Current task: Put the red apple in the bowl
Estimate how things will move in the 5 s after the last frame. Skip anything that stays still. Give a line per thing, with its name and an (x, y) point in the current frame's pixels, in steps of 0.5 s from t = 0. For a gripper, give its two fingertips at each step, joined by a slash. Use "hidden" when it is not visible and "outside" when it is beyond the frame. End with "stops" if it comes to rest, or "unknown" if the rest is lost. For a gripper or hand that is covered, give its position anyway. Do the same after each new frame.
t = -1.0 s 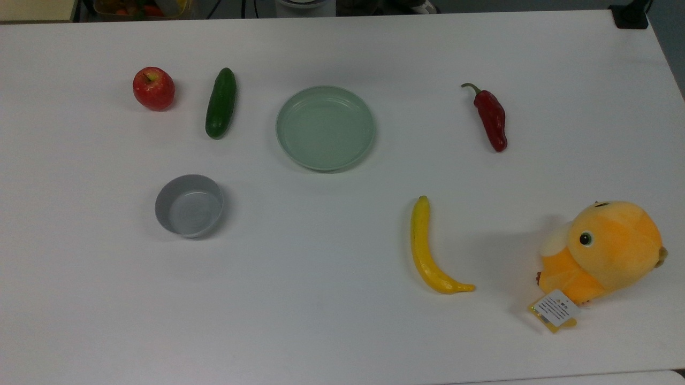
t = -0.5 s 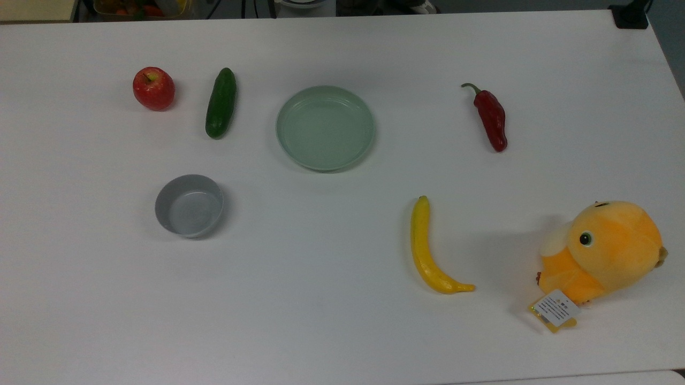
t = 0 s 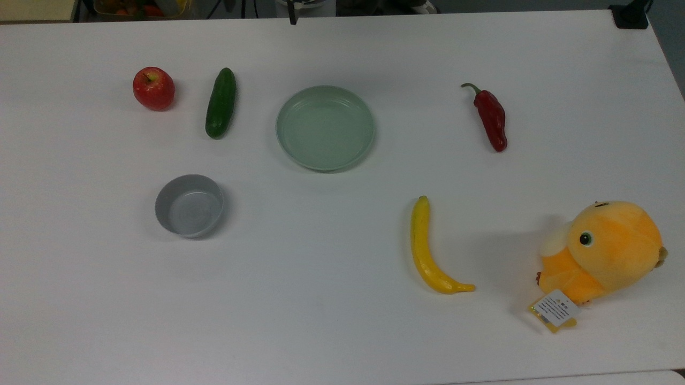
red apple: (154, 89) (154, 89) (154, 89) (154, 89) (154, 89) (154, 89) (150, 89) (143, 93) (140, 105) (155, 143) (171, 182)
gripper: (233, 11)/(291, 22) (272, 57)/(328, 64) (264, 78)/(318, 87) (173, 61)/(221, 76) (125, 48)/(172, 61) (122, 67)/(167, 79) (127, 75)/(170, 86) (131, 82)/(165, 90) (122, 90)/(154, 104) (154, 122)/(183, 141) (168, 173)/(196, 192)

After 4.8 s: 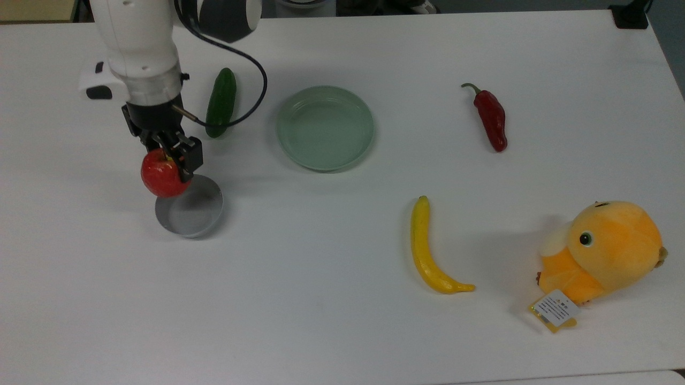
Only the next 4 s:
red apple: (167, 172) (175, 192) (181, 209) stops
gripper: (157, 158)/(185, 178) (171, 176)/(198, 195) (169, 173)/(206, 197) (170, 125)/(216, 144) (224, 75)/(277, 87) (274, 62)/(329, 67) (288, 54)/(342, 59) (277, 38)/(332, 44) (272, 36)/(327, 42)

